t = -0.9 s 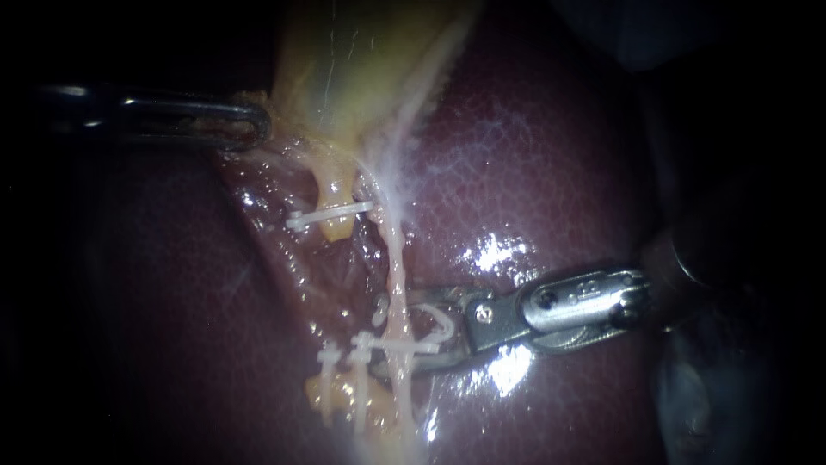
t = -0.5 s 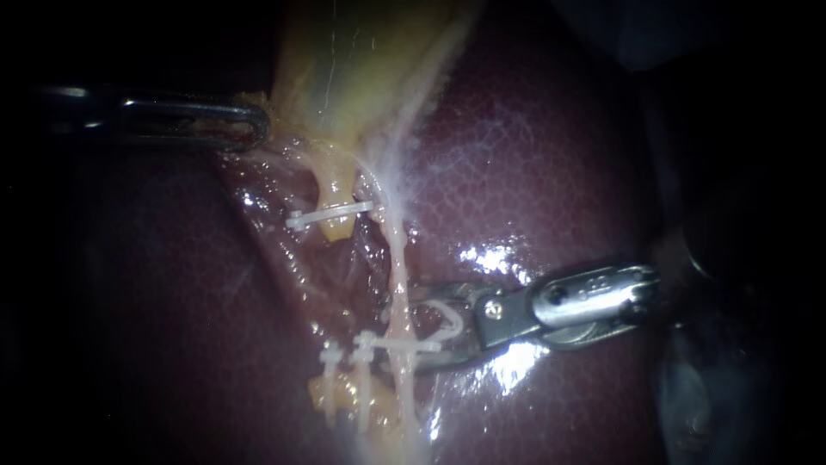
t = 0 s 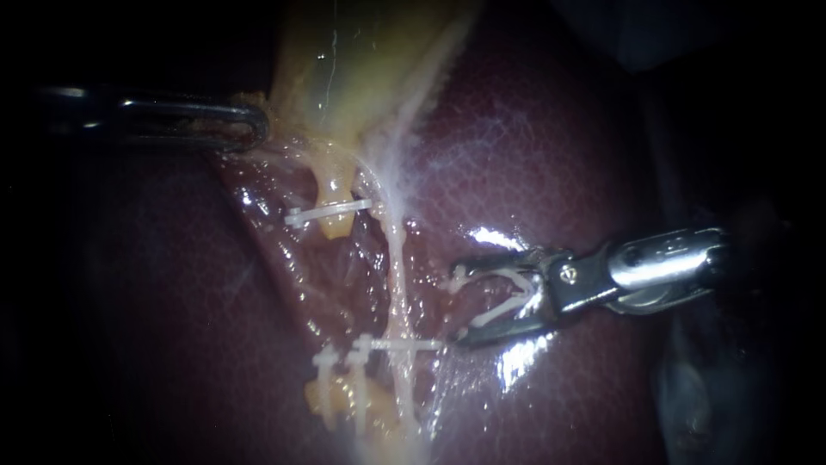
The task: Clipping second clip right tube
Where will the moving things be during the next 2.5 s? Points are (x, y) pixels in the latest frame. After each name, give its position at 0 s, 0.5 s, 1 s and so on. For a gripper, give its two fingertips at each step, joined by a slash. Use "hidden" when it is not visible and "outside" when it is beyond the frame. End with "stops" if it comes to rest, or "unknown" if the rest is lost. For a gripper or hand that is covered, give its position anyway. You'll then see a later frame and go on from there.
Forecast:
white surgical clip: (493, 297) (490, 293) (459, 303) (416, 313) (398, 323) (393, 328)
right gripper: (454, 269)/(454, 341) (451, 268)/(447, 331) (423, 280)/(414, 336) (379, 296)/(369, 345) (356, 309)/(349, 356) (346, 322)/(341, 356)

